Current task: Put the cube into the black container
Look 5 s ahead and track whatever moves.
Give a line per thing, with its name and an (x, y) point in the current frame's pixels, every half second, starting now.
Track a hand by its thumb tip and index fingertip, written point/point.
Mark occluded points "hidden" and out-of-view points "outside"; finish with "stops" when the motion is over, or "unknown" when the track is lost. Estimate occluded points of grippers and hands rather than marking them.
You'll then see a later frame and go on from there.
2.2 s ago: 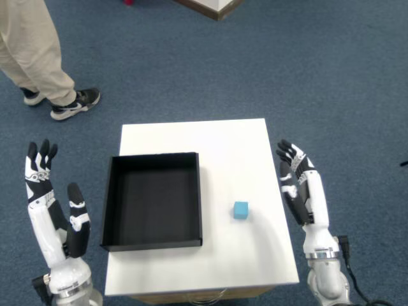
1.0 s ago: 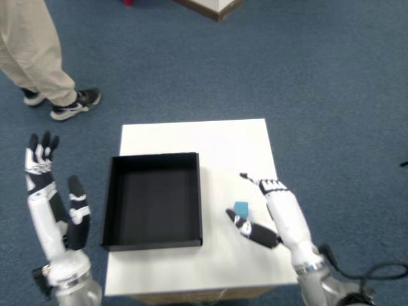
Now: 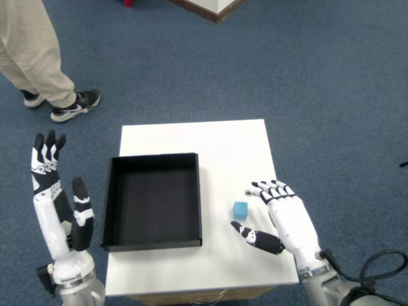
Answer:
left robot hand: (78, 179)/(40, 135) (76, 180)/(37, 135) (73, 182)/(35, 136) (72, 182)/(32, 134) (71, 179)/(31, 131) (75, 179)/(36, 130) (80, 182)/(41, 130) (87, 184)/(45, 129) (85, 186)/(41, 129) (79, 186)/(33, 128) (79, 185)/(32, 127)
right robot hand: (233, 222)/(246, 192) (233, 218)/(246, 190) (234, 213)/(246, 187) (233, 208)/(246, 181) (233, 209)/(245, 181) (236, 221)/(248, 194) (234, 223)/(246, 196) (230, 219)/(242, 192) (226, 213)/(238, 185) (227, 213)/(238, 183) (233, 218)/(243, 189)

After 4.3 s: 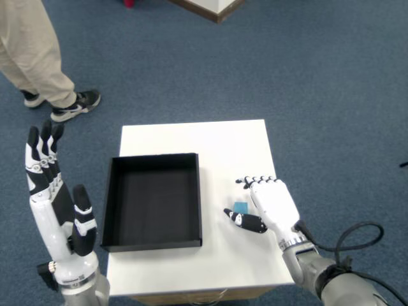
left robot hand: (79, 186)/(34, 128) (79, 185)/(32, 127) (79, 185)/(31, 126) (79, 184)/(30, 126) (82, 186)/(32, 126) (84, 188)/(34, 127) (86, 189)/(37, 128) (89, 189)/(40, 128) (92, 189)/(44, 126) (94, 189)/(47, 126) (96, 191)/(49, 127)
right robot hand: (225, 210)/(237, 181) (231, 216)/(241, 187) (236, 221)/(246, 192) (240, 224)/(250, 196) (240, 223)/(251, 195) (242, 221)/(253, 199) (244, 219)/(255, 203) (246, 217)/(256, 203) (244, 218)/(255, 200) stops

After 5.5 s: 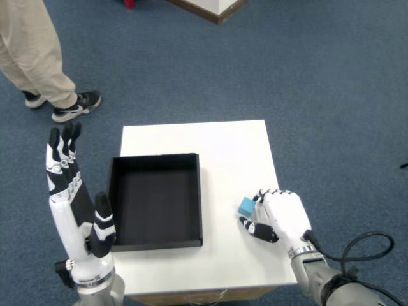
blue cube: (247, 207) (246, 207) (245, 207) (240, 207) (235, 203) (224, 189) (208, 174) (193, 168) (178, 170) (168, 177) (163, 182)
left robot hand: (101, 193)/(55, 128) (103, 195)/(57, 129) (103, 194)/(58, 129) (103, 191)/(59, 130) (100, 189)/(55, 130) (96, 188)/(52, 127) (96, 186)/(51, 124) (101, 182)/(57, 120) (106, 181)/(64, 120) (112, 182)/(70, 121) (117, 184)/(75, 121)
right robot hand: (241, 219)/(254, 200) (242, 217)/(254, 200) (241, 215)/(254, 201) (235, 216)/(248, 202) (230, 212)/(243, 197) (219, 198)/(233, 182) (202, 185)/(216, 166) (188, 179)/(202, 158) (173, 182)/(186, 159) (165, 187)/(175, 163) (161, 189)/(169, 164)

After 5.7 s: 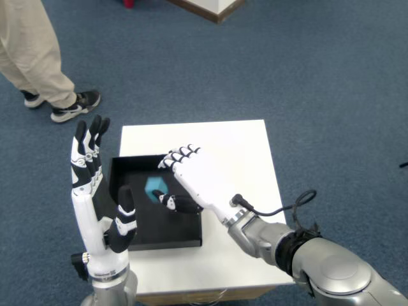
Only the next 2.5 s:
blue cube: (156, 189) (143, 181) (140, 178) stops
left robot hand: (124, 187)/(82, 122) (124, 188)/(81, 122) (110, 187)/(64, 120) (94, 183)/(49, 121) (83, 178)/(40, 123) (71, 173)/(32, 125)
right robot hand: (155, 192)/(159, 166) (152, 193)/(158, 165) (159, 182)/(166, 155) (186, 171)/(191, 145) (224, 165)/(225, 138) (261, 158)/(259, 131)

